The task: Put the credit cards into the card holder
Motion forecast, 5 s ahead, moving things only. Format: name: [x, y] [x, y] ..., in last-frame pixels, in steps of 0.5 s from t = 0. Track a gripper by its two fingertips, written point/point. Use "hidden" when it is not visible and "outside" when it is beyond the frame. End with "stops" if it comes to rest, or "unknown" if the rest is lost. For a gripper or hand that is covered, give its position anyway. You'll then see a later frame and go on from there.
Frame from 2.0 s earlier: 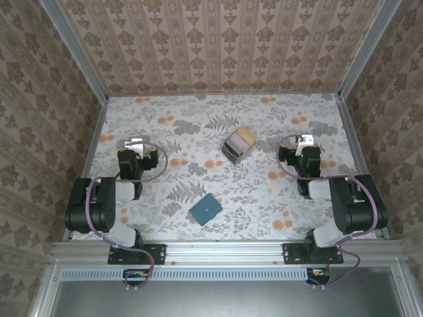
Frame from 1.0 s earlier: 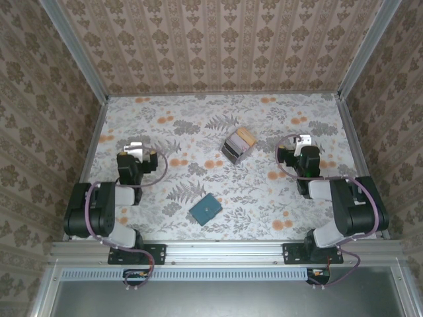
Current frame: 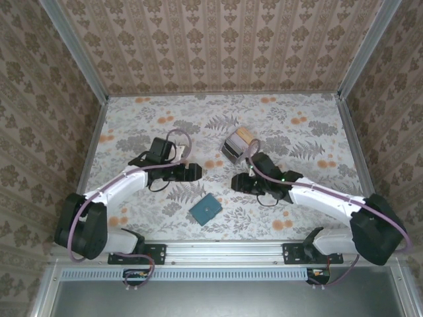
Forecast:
teal card holder: [206, 209] [207, 210] [208, 210] [212, 205] [218, 195] [221, 189] stops
robot's left gripper: [185, 175]/[201, 175] [193, 196]/[208, 198] [196, 204]/[207, 205] [209, 200]/[209, 200] [215, 188]/[215, 188] [214, 189]/[215, 189] [208, 190]/[215, 186] [204, 183]/[212, 178] [210, 182]/[211, 181] stops
robot's right gripper: [233, 185]/[241, 186] [222, 210]/[227, 210] [216, 210]/[220, 210] [223, 199]/[228, 199] [223, 191]/[230, 192] [220, 190]/[229, 190] [221, 189]/[229, 189] [222, 189]/[229, 189] [222, 189]/[229, 188] [218, 185]/[228, 185] [222, 185]/[225, 185]

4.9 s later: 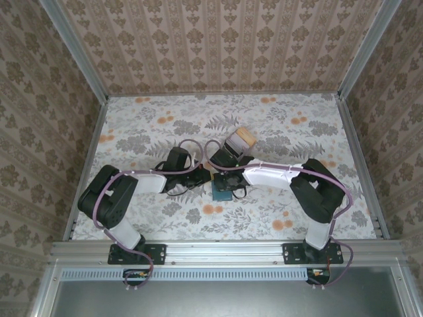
robot's left gripper: [212, 179]/[212, 179] [207, 183]/[207, 183] [207, 183]/[207, 183] [210, 185]/[210, 185] [210, 184]/[210, 184] [209, 184]/[210, 183] [203, 176]/[211, 174] [199, 159]/[209, 154] [211, 148]/[220, 142] [210, 148]/[220, 142] [213, 150]/[222, 145]
robot's right gripper: [221, 186]/[226, 185] [235, 183]/[237, 183] [240, 188]/[246, 187] [237, 186]/[243, 185] [230, 190]/[232, 190] [237, 196]/[238, 196] [236, 159]/[247, 159] [245, 126]/[260, 130] [236, 132]/[249, 138] [240, 142]/[252, 148] [245, 139]/[259, 138]

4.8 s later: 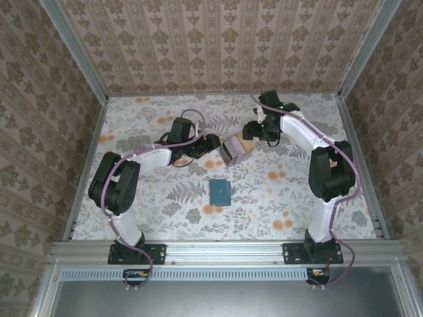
robot's left gripper: [210, 151]/[220, 145] [215, 151]/[223, 146] [220, 152]/[225, 149] [220, 154]/[225, 150] [219, 157]/[226, 152] [219, 158]/[225, 152] [218, 161]/[225, 152] [218, 158]/[225, 148] [220, 160]/[225, 153] stops

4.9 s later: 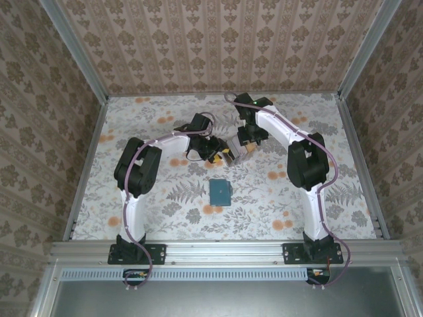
orange credit card: [249, 143] [249, 143] [250, 143] [250, 143] [250, 143] [251, 143] [250, 142] [241, 153] [231, 163] [225, 173] [231, 180]
robot's left gripper: [221, 159]/[227, 153] [221, 159]/[227, 153] [221, 159]/[227, 153] [221, 159]/[227, 153] [221, 159]/[227, 153] [221, 159]/[227, 153] [221, 159]/[227, 153] [217, 158]/[225, 153] [204, 155]/[212, 151] [187, 165]/[199, 161] [190, 168]/[203, 165]
robot's right gripper: [247, 144]/[259, 140] [247, 143]/[258, 140] [249, 142]/[258, 139] [249, 141]/[255, 139] [250, 140]/[255, 138] [252, 139]/[255, 138] [250, 138]/[251, 137] [250, 139]/[250, 139] [250, 154]/[250, 154] [224, 176]/[224, 176] [234, 182]/[234, 182]

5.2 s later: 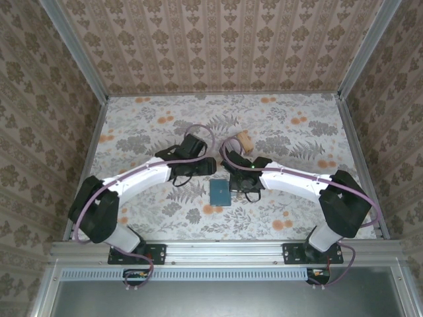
orange credit card: [235, 183] [239, 188] [241, 190] [240, 190] [240, 190] [241, 187] [241, 184] [227, 182] [225, 185] [223, 186] [218, 186]
robot's left gripper: [196, 169]/[211, 168] [208, 178]/[227, 181] [205, 184]/[225, 189] [206, 185]/[225, 190] [201, 180]/[217, 183] [195, 183]/[200, 184] [200, 183]/[202, 182] [204, 180]/[205, 180] [198, 186]/[206, 182] [195, 187]/[199, 186] [194, 187]/[198, 186]
robot's right gripper: [240, 186]/[240, 186] [243, 187]/[244, 188] [246, 190]/[246, 190] [246, 190]/[246, 190] [247, 190]/[247, 190] [246, 189]/[247, 189] [245, 180]/[245, 180] [231, 176]/[231, 176] [226, 187]/[227, 187] [225, 185]/[225, 185] [219, 186]/[220, 186]

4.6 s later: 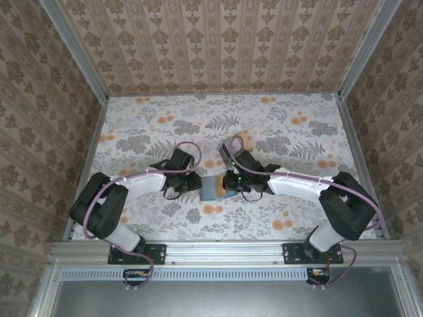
orange credit card: [223, 186] [217, 186] [212, 187] [208, 187] [208, 187] [207, 187] [209, 186] stops
robot's left gripper: [195, 187]/[199, 186] [194, 187]/[198, 186] [195, 187]/[198, 186] [195, 186]/[198, 186] [196, 186]/[198, 186] [195, 186]/[199, 185] [194, 185]/[200, 183] [190, 178]/[200, 176] [185, 171]/[199, 166] [187, 166]/[201, 161] [188, 166]/[201, 161]
robot's right gripper: [224, 185]/[224, 185] [219, 186]/[219, 186] [218, 188]/[218, 188] [212, 187]/[214, 188] [215, 188]/[216, 189] [212, 188]/[215, 189] [217, 179]/[223, 179] [223, 167]/[226, 167] [230, 146]/[238, 145] [227, 152]/[235, 149] [227, 153]/[235, 149]

